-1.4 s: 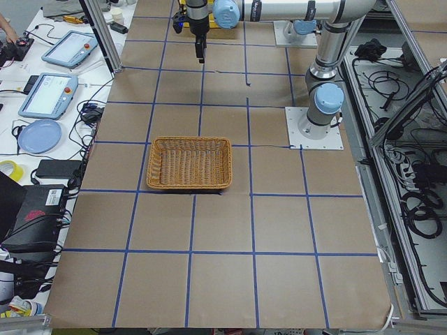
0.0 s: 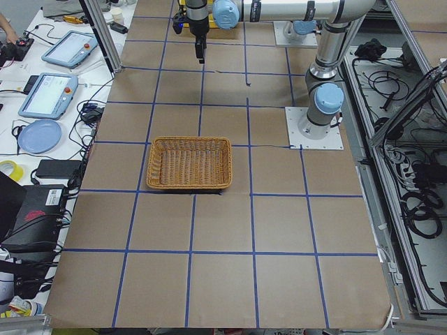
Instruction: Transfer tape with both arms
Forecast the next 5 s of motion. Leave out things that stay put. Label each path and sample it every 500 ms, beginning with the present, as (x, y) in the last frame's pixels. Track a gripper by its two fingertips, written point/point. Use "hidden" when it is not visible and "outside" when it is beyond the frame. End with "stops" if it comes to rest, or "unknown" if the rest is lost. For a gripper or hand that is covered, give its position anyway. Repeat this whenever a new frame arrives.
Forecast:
robot's right gripper: outside outside outside (203, 4)/outside (211, 12)/(211, 4) (211, 9)/(211, 4) (210, 3)/(210, 1) outside (200, 22)/(201, 20) (210, 52)/(211, 49) (219, 70)/(220, 68)

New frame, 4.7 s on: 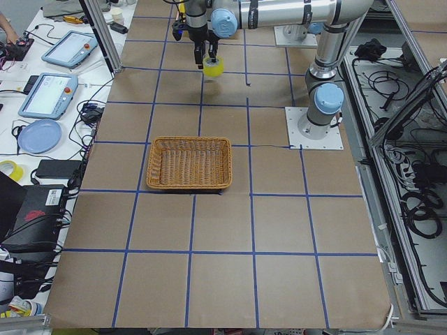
yellow tape roll: (213, 67) (217, 73) (221, 78) (222, 80) (222, 80) (222, 82) (222, 84) (217, 84) (208, 99) (203, 120) (198, 137)
robot's left gripper: (201, 69)/(203, 54) (201, 69)/(203, 55) (202, 70)/(204, 56) (209, 74)/(211, 59) (217, 81)/(219, 67) (219, 88)/(221, 75) (219, 93)/(221, 83) (216, 90)/(216, 87) (202, 104)/(203, 101) (199, 134)/(200, 131) (195, 161)/(197, 158)
robot's right gripper: (214, 61)/(215, 59) (223, 74)/(224, 70) (212, 56)/(215, 46) (202, 22)/(205, 13) (205, 7)/outside (205, 2)/outside (206, 1)/outside (205, 0)/outside outside outside outside

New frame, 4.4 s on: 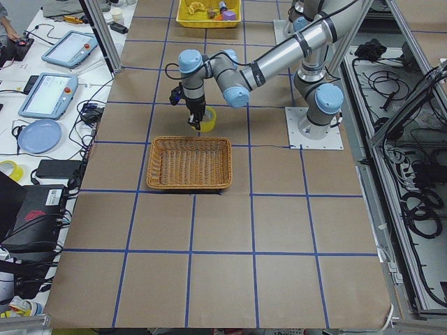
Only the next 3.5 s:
yellow tape roll: (203, 119) (198, 135) (194, 152) (191, 160) stops
robot's left gripper: (198, 130)/(200, 127) (196, 159)/(198, 156) (188, 168)/(190, 165) (181, 169)/(187, 159) (176, 148)/(185, 134) (187, 104)/(191, 90) (202, 68)/(203, 54) (208, 58)/(209, 44)

